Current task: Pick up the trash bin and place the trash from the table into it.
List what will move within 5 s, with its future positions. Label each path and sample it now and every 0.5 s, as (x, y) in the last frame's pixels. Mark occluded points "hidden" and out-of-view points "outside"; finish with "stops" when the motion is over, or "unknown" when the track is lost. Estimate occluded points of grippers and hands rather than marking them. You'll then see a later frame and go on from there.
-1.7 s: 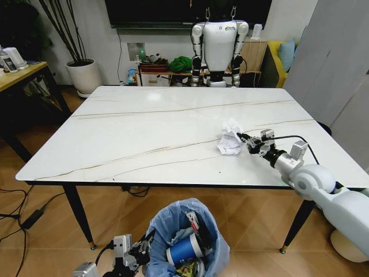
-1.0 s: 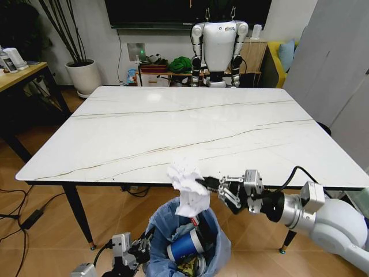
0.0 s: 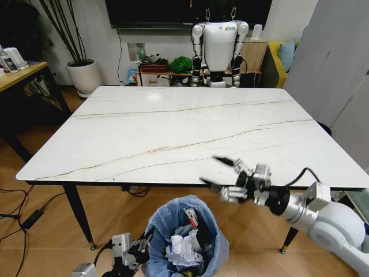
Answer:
crumpled white paper: (184, 249) (179, 248) (174, 247) (170, 246) (170, 244) (170, 243) (169, 243) (169, 243) (168, 243) (167, 244) (165, 242)
trash bin with blue liner: (187, 240) (177, 240) (167, 240) (161, 238) (161, 238) (161, 237) (161, 237) (161, 237) (160, 237) stops
robot's left gripper: (149, 233) (147, 232) (135, 231) (129, 227) (130, 227) (129, 227) (129, 226) (129, 227) (128, 227) stops
robot's right gripper: (212, 177) (287, 128) (322, 152) (354, 186) (364, 197) (366, 199) (364, 198) (363, 200) (360, 201) (350, 201) (349, 202)

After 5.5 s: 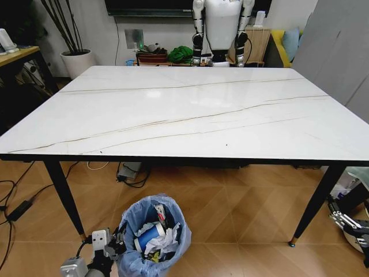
crumpled white paper: (163, 241) (160, 242) (157, 243) (156, 243) (156, 243) (155, 242) (154, 242) (153, 240) (153, 239) stops
trash bin with blue liner: (154, 237) (151, 238) (148, 239) (148, 239) (148, 239) (147, 239) (146, 238) (145, 237) stops
robot's left gripper: (123, 227) (117, 231) (117, 232) (117, 232) (117, 232) (117, 233) (116, 233) (113, 230) stops
robot's right gripper: (348, 203) (345, 204) (344, 204) (343, 205) (342, 205) (342, 205) (340, 205) (338, 206) stops

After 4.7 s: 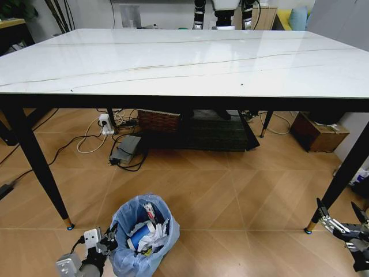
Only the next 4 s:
crumpled white paper: (153, 238) (151, 238) (150, 241) (150, 244) stops
robot's left gripper: (114, 228) (113, 228) (114, 232) (112, 237) (111, 237) (108, 235) (106, 221) stops
robot's right gripper: (337, 206) (335, 206) (336, 206) (337, 207) (337, 207) (350, 206) (348, 203) (351, 206) (351, 206)

